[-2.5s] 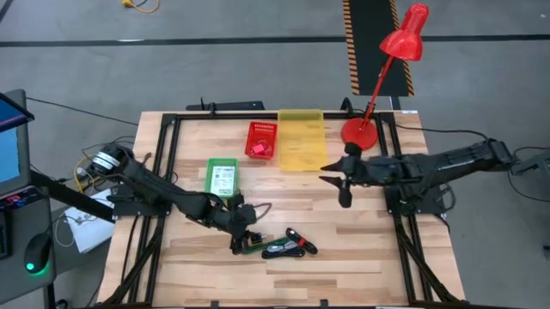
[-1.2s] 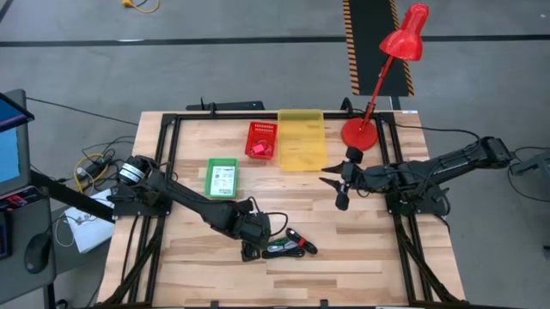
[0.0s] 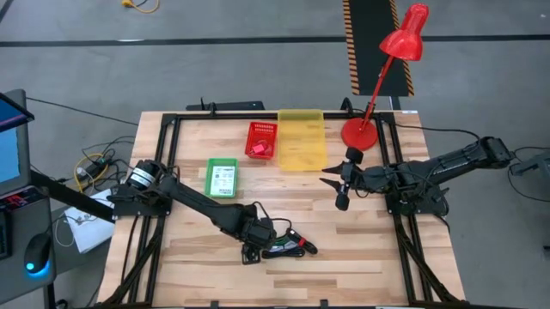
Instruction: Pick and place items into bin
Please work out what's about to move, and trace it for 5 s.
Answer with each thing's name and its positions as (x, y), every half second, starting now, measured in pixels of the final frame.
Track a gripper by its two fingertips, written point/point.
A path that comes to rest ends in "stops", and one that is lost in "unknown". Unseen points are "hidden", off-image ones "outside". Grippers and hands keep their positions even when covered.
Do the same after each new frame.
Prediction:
robot's left gripper: (256, 235)/(257, 245) (257, 234)/(257, 244) (256, 234)/(257, 243) (257, 232)/(258, 242) (258, 233)/(258, 243) (258, 234)/(258, 241) (259, 214)/(259, 221) (262, 155)/(264, 161) (260, 128)/(263, 135) stops

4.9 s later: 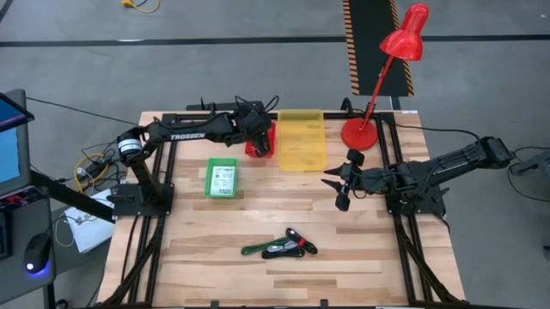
black cable with red strap: (302, 241) (302, 241) (302, 241) (302, 241) (302, 241) (302, 241) (302, 241) (301, 241) (300, 241) (299, 240) (296, 230)
robot's left gripper: (261, 126)/(265, 134) (280, 146)/(282, 155) (297, 156)/(299, 167) (262, 155)/(264, 167) (244, 166)/(246, 176) (246, 186)/(246, 197) (247, 172)/(250, 182) (250, 173)/(253, 182) (250, 175)/(253, 184) stops
robot's right gripper: (322, 179)/(324, 172) (323, 190)/(325, 183) (326, 196)/(327, 189) (319, 199)/(320, 192) (310, 209)/(311, 202) (312, 221)/(313, 214) (301, 228)/(302, 221) (307, 228)/(309, 221) (309, 240)/(311, 233) (303, 248)/(305, 241) (304, 235)/(304, 233)

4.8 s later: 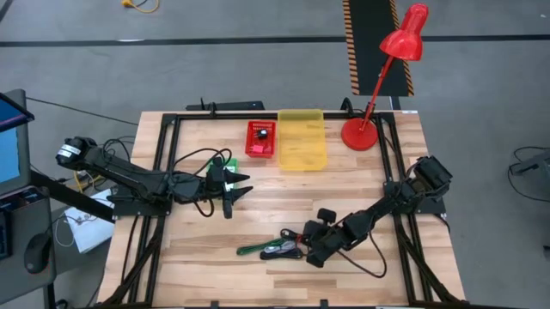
black cable with red strap: (297, 238) (296, 210) (302, 161) (310, 153) stops
black cable bundle: (282, 254) (282, 254) (282, 254) (282, 254) (282, 254) (282, 254) (282, 254) (284, 241) (289, 188) (295, 144) (301, 133)
robot's right gripper: (305, 240)/(306, 236) (302, 214)/(303, 213) (309, 159)/(310, 158) (306, 147)/(312, 140) (298, 210)/(299, 199) (295, 248)/(295, 238) (288, 258)/(289, 249) (291, 255)/(292, 252) (295, 206)/(296, 203) (302, 142)/(304, 140) (307, 138)/(308, 135)

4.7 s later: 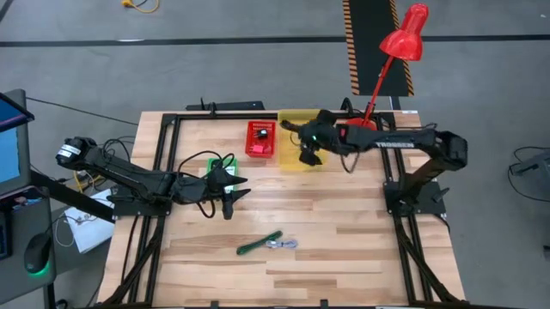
robot's left gripper: (248, 180)/(251, 189) (248, 180)/(251, 189) (248, 180)/(251, 189) (248, 180)/(251, 189) (249, 180)/(251, 188) (249, 180)/(251, 190) (254, 188)/(255, 198) (274, 211)/(273, 222) (276, 229)/(275, 240) stops
robot's right gripper: (304, 136)/(306, 133) (307, 142)/(308, 139) (300, 143)/(303, 133) (322, 147)/(326, 134) (347, 153)/(347, 137) (368, 176)/(364, 161) (354, 181)/(351, 168) (346, 187)/(343, 175) stops

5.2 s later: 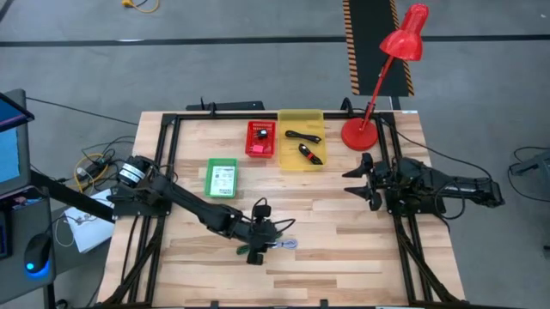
white cable bundle: (281, 244) (281, 244) (281, 244) (281, 244) (283, 244) (288, 240) (299, 220) (307, 176) (301, 146) (292, 153) (292, 154)
robot's left gripper: (278, 235)/(277, 245) (277, 239)/(274, 249) (274, 239)/(272, 248) (273, 241)/(271, 251) (275, 241)/(273, 250) (282, 239)/(282, 241) (293, 220)/(293, 221) (299, 177)/(299, 178) (296, 130)/(298, 133) (293, 155)/(295, 161) (270, 210)/(271, 217)

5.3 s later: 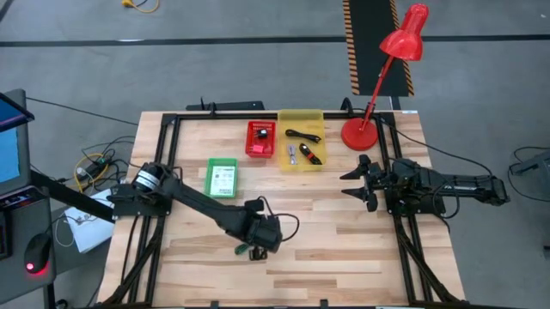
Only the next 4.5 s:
green cable bundle: (256, 239) (258, 238) (259, 237) (265, 225) (288, 170) (302, 140) (301, 146) stops
robot's left gripper: (264, 227)/(265, 233) (256, 233)/(257, 240) (258, 240)/(259, 246) (268, 233)/(268, 234) (294, 174)/(294, 175) (305, 138)/(306, 138) (308, 141)/(309, 145) (304, 126)/(306, 130) (296, 121)/(298, 126) (268, 152)/(270, 157)

